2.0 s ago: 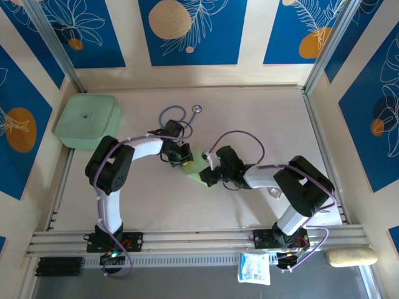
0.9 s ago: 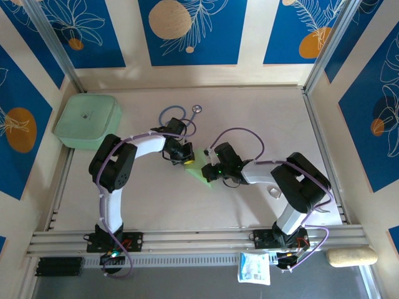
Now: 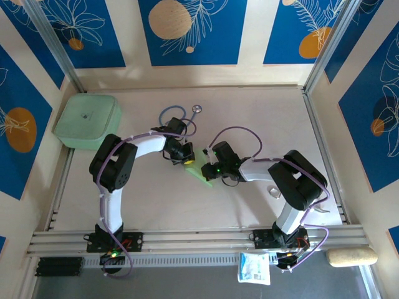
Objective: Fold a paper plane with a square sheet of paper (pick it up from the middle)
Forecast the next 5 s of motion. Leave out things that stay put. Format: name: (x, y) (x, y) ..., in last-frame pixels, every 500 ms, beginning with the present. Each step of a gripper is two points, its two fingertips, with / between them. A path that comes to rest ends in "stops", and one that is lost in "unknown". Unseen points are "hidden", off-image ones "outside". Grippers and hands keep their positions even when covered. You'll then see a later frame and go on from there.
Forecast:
robot's left gripper: (194, 162)/(194, 162) (190, 152)/(193, 151) (195, 170)/(198, 168) (197, 169)/(198, 168) (196, 170)/(197, 170) stops
robot's right gripper: (204, 171)/(204, 171) (204, 170)/(204, 170) (204, 170)/(204, 170) (204, 170)/(205, 169) (204, 169)/(205, 169) (204, 169)/(205, 169) (204, 169)/(204, 169) (207, 159)/(210, 159) (203, 176)/(203, 176) stops

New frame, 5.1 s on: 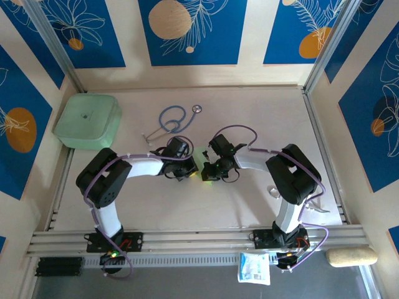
robot's left gripper: (196, 172)/(197, 172) (197, 172)/(197, 172) (197, 172)/(197, 172) (197, 172)/(197, 172) (198, 169)/(200, 169) (202, 174)/(202, 173) (201, 175)/(202, 175) (198, 173)/(198, 172) (188, 166)/(188, 166) (182, 154)/(183, 154) (197, 168)/(198, 168)
robot's right gripper: (204, 179)/(205, 179) (205, 180)/(206, 180) (212, 188)/(212, 188) (207, 177)/(207, 177) (208, 180)/(208, 180) (208, 180)/(208, 180) (208, 181)/(208, 181) (208, 180)/(208, 180) (207, 179)/(208, 179) (205, 175)/(206, 175) (203, 171)/(203, 171)

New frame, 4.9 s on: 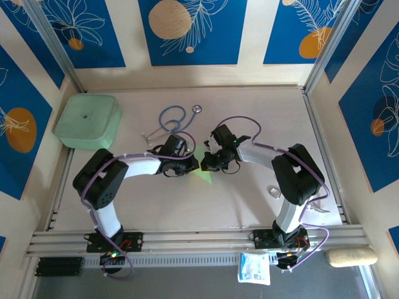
robot's left gripper: (197, 167)/(198, 167) (197, 169)/(197, 168) (197, 169)/(197, 169) (194, 162)/(199, 159) (177, 162)/(184, 157) (184, 167)/(188, 163) (186, 166)/(191, 162) (188, 165)/(192, 161) (189, 162)/(192, 160) (192, 163)/(194, 161) (195, 156)/(195, 155)
robot's right gripper: (203, 170)/(203, 170) (205, 174)/(205, 174) (210, 183)/(210, 183) (210, 165)/(211, 165) (203, 165)/(205, 165) (206, 167)/(208, 168) (207, 168)/(208, 168) (207, 168)/(208, 168) (208, 166)/(209, 166) (208, 165)/(209, 166) (207, 159)/(212, 159)

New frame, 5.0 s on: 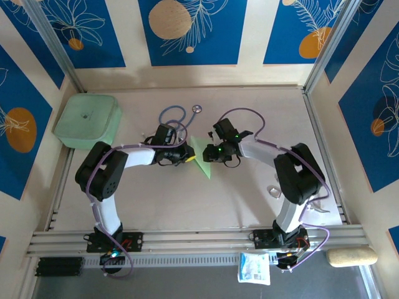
robot's left gripper: (195, 156)/(195, 155) (193, 157)/(193, 157) (193, 156)/(194, 156) (193, 157)/(194, 155) (183, 156)/(186, 152) (188, 160)/(191, 157) (192, 161)/(193, 159) stops
robot's right gripper: (207, 159)/(212, 159) (202, 166)/(209, 163) (201, 169)/(207, 165) (203, 166)/(207, 164) (207, 164)/(208, 164) (204, 167)/(204, 167) (204, 165)/(206, 164) (202, 166)/(207, 163) stops

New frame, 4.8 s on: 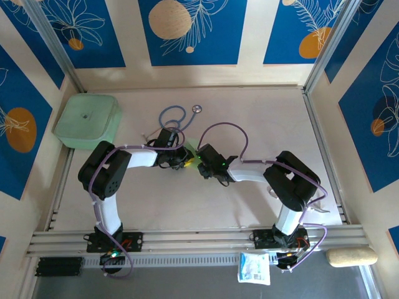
robot's left gripper: (192, 162)/(194, 159) (192, 162)/(194, 159) (192, 162)/(194, 160) (189, 163)/(192, 160) (185, 164)/(188, 161) (191, 161)/(194, 158) (195, 162)/(197, 160) (198, 160)/(199, 159) (200, 158)/(201, 158) stops
robot's right gripper: (205, 167)/(210, 164) (203, 165)/(208, 162) (203, 165)/(205, 164) (203, 167)/(204, 166) (202, 168)/(203, 167) (201, 169)/(201, 169) (201, 170)/(202, 170) (201, 171)/(202, 171) (201, 170)/(203, 170) stops

